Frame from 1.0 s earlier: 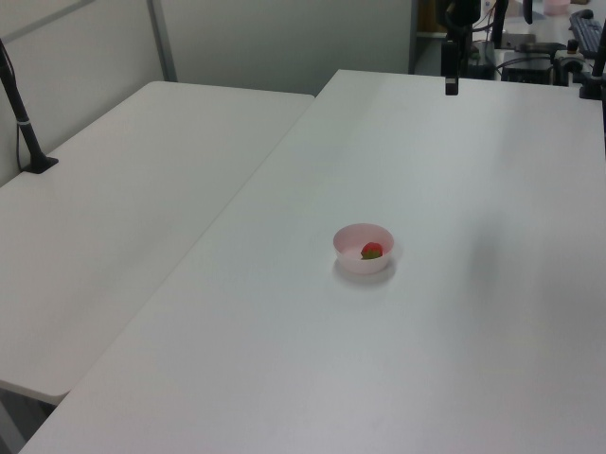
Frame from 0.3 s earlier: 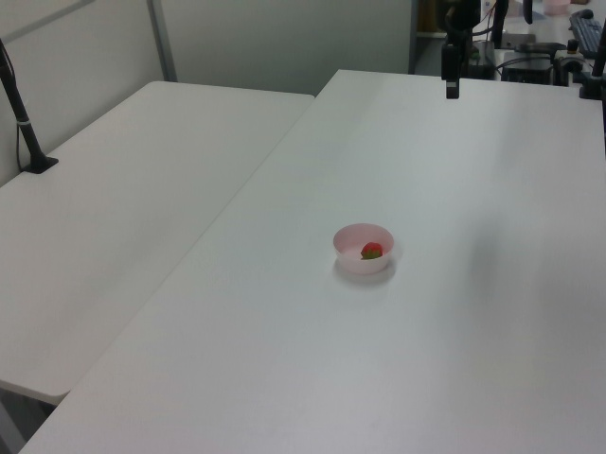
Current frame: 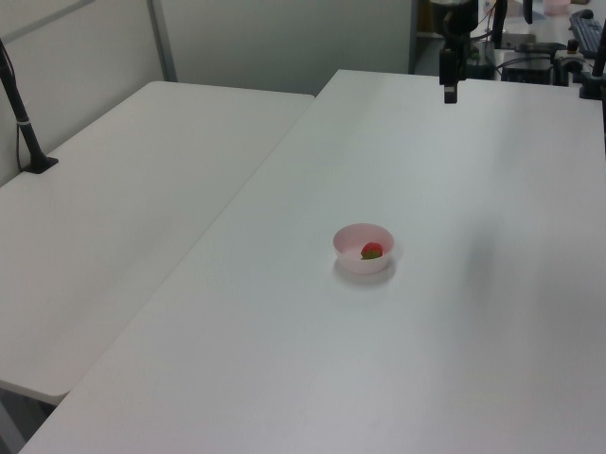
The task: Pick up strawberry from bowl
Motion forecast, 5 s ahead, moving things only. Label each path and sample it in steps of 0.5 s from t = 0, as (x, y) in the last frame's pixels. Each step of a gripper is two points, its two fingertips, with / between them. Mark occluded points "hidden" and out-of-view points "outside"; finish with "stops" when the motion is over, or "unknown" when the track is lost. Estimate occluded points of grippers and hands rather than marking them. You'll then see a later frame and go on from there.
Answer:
black robot gripper: (451, 102)/(456, 80) (414, 142)/(434, 118) (371, 197)/(404, 177) (355, 242)/(388, 228) (350, 261)/(383, 249) (353, 262)/(379, 253) (353, 242)/(374, 230) (363, 230)/(384, 214) (350, 252)/(380, 238) (348, 267)/(374, 255) (353, 264)/(372, 256)

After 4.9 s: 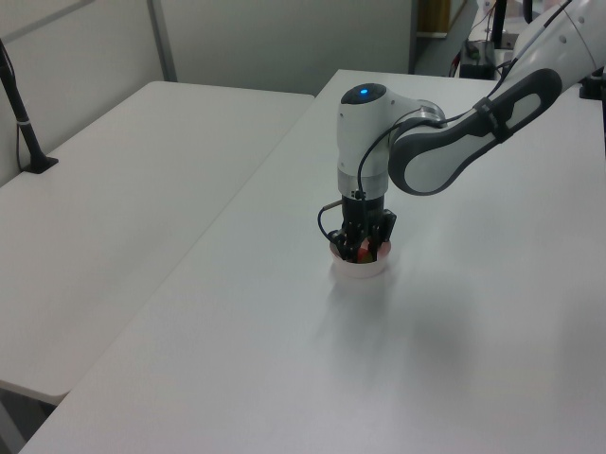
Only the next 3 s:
red strawberry: (363, 257) (365, 237) (376, 202) (386, 189) (398, 183) (409, 187) (410, 189)
black robot gripper: (353, 269)/(372, 260) (356, 249)/(372, 239) (374, 216)/(380, 202) (386, 202)/(389, 190) (393, 192)/(396, 179) (389, 178)/(396, 158) (405, 135)/(417, 112)

